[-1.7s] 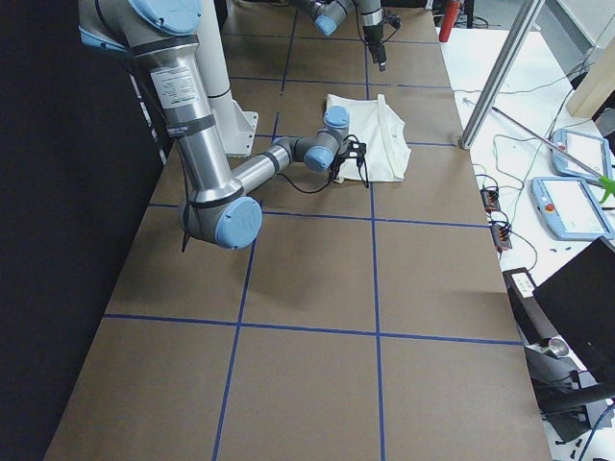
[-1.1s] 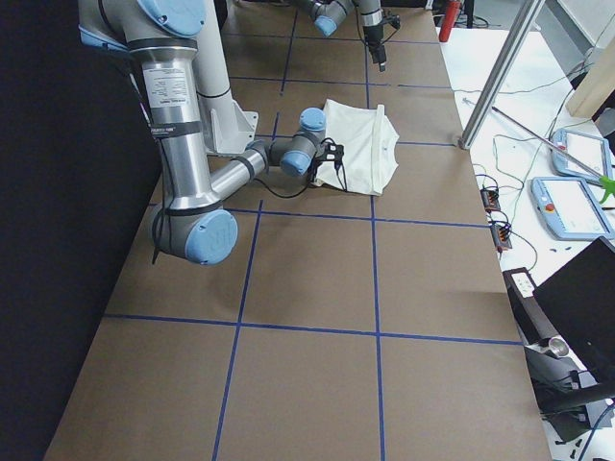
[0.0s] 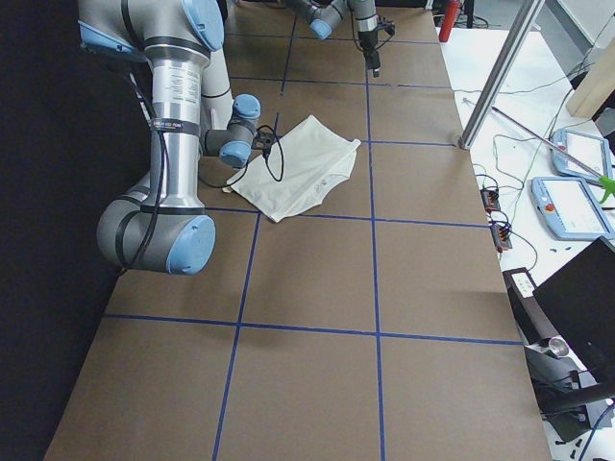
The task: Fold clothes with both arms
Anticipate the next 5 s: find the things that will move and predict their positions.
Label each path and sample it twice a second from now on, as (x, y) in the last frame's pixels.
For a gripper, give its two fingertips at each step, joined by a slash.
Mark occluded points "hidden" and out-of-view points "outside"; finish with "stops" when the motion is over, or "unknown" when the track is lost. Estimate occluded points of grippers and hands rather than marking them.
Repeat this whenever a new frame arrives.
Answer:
cream sleeveless shirt: (297, 169) (297, 169) (297, 169) (297, 169) (307, 164) (320, 157) (332, 151) (342, 149) (352, 147) stops
robot's left gripper: (369, 72)/(375, 79) (334, 101)/(340, 109) (305, 117)/(311, 125) (303, 118)/(308, 126) (306, 123)/(306, 124) (325, 115)/(325, 116) (366, 113)/(366, 114) (394, 115)/(395, 115) (401, 120)/(401, 120) (399, 107)/(405, 113) (383, 85)/(389, 94)
robot's right gripper: (239, 161)/(238, 169) (289, 135)/(284, 156) (310, 123)/(305, 146) (311, 121)/(306, 144) (311, 121)/(306, 144) (313, 120)/(309, 142) (314, 120)/(309, 143) (315, 121)/(310, 144) (317, 124)/(312, 146) (324, 130)/(319, 151) (324, 136)/(322, 155)

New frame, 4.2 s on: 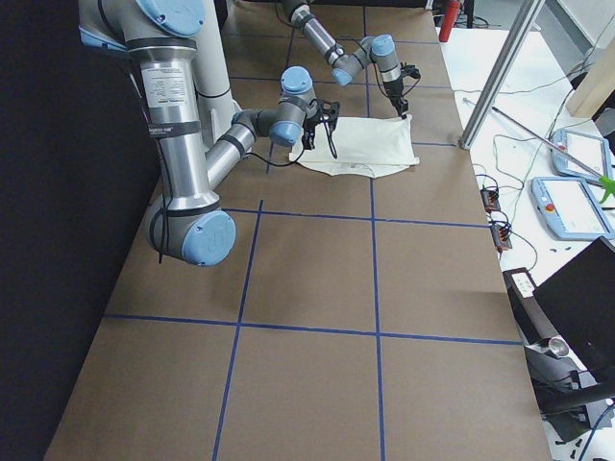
robot's left gripper: (401, 118)/(403, 119) (394, 101)/(401, 108) (379, 80)/(385, 89) (376, 76)/(381, 84) (375, 77)/(380, 85) (375, 77)/(380, 85) (375, 78)/(380, 86) (374, 79)/(380, 87) (373, 80)/(378, 88) (373, 80)/(378, 88) (357, 92)/(363, 100)
robot's right gripper: (318, 125)/(313, 147) (325, 132)/(321, 154) (322, 137)/(321, 155) (313, 145)/(312, 160) (306, 153)/(305, 166) (303, 156)/(303, 169) (304, 157)/(304, 170) (306, 159)/(306, 172) (308, 163)/(308, 175) (312, 165)/(312, 178) (319, 139)/(320, 154)

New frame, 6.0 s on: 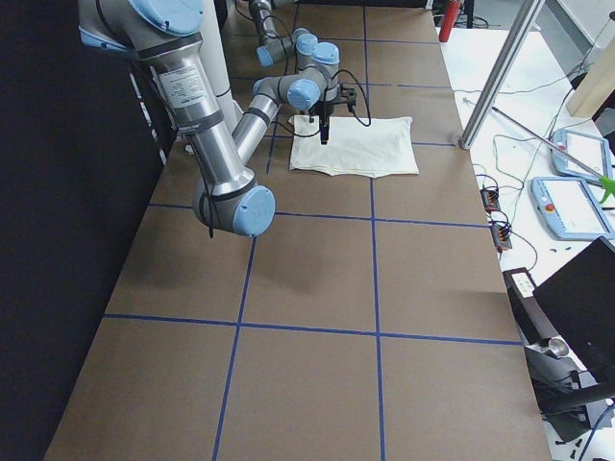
robot's left gripper: (303, 116)/(311, 123) (297, 117)/(305, 125) (294, 118)/(302, 125) (291, 119)/(298, 125) (292, 119)/(298, 125) (292, 119)/(298, 124) (294, 121)/(295, 121) (292, 112)/(292, 113) stops
robot's right gripper: (323, 126)/(324, 144) (323, 125)/(324, 143) (323, 126)/(324, 143) (323, 126)/(324, 144) (323, 126)/(324, 144) (323, 128)/(324, 146) (323, 128)/(324, 146) (318, 127)/(314, 145) (305, 136)/(295, 151) (299, 148)/(287, 161) (299, 154)/(287, 167)

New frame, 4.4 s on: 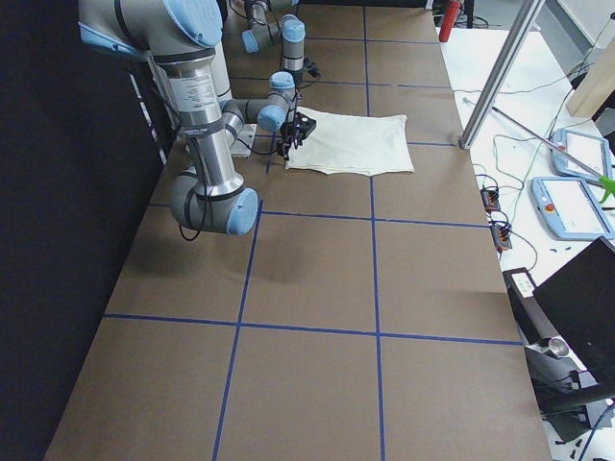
robot's left gripper: (291, 112)/(291, 113) (291, 112)/(291, 113) (291, 112)/(291, 113) (291, 112)/(291, 113) (291, 112)/(291, 113) (291, 112)/(291, 113) (287, 109)/(287, 109) (278, 107)/(278, 107) (290, 103)/(291, 104) (327, 94)/(327, 94) (356, 102)/(356, 102)
robot's right gripper: (299, 146)/(287, 160) (299, 153)/(287, 166) (299, 157)/(287, 170) (299, 158)/(288, 170) (298, 162)/(295, 165) (300, 156)/(300, 157) (296, 144)/(295, 144) (287, 145)/(286, 146) (304, 140)/(303, 141) (341, 140)/(341, 141) (370, 141)/(369, 142)

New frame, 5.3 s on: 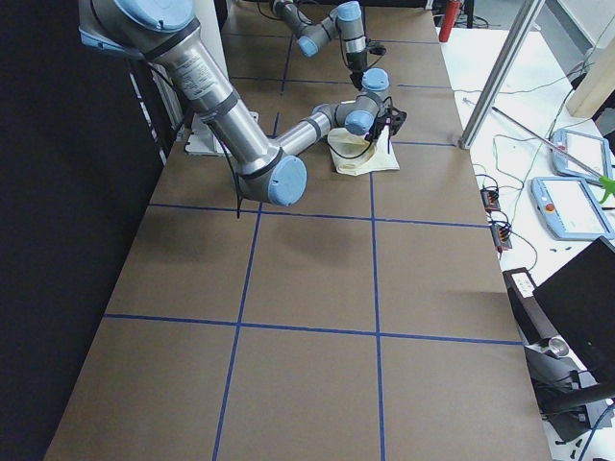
robot's left gripper: (364, 101)/(364, 102) (374, 105)/(375, 106) (383, 109)/(385, 110) (391, 97)/(401, 104) (387, 88)/(395, 93) (369, 99)/(373, 103) (355, 115)/(357, 116) (349, 120)/(350, 122) (330, 123)/(329, 123) (313, 118)/(311, 115) (333, 99)/(332, 97)
robot's right gripper: (377, 141)/(376, 142) (382, 146)/(382, 147) (388, 150)/(385, 155) (401, 141)/(392, 158) (386, 125)/(378, 143) (383, 124)/(376, 142) (388, 127)/(382, 145) (391, 127)/(385, 145) (393, 128)/(387, 146) (393, 130)/(387, 148) (390, 135)/(385, 152)

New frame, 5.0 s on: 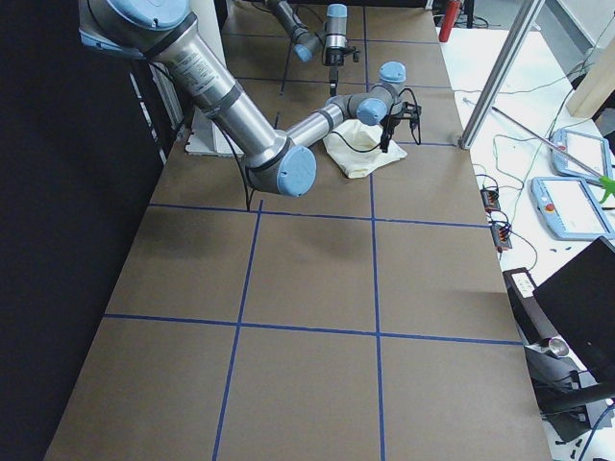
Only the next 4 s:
robot's left gripper: (333, 98)/(332, 97) (350, 86)/(349, 85) (352, 84)/(352, 83) (352, 84)/(352, 83) (352, 84)/(352, 83) (352, 84)/(352, 83) (352, 84)/(352, 83) (353, 83)/(353, 83) (366, 68)/(366, 67)
robot's right gripper: (390, 135)/(385, 152) (382, 136)/(375, 151) (382, 135)/(375, 146) (380, 141)/(377, 147) (383, 145)/(381, 150) (384, 148)/(384, 148) (393, 152)/(393, 152) (395, 154)/(395, 155) (409, 144)/(401, 155)

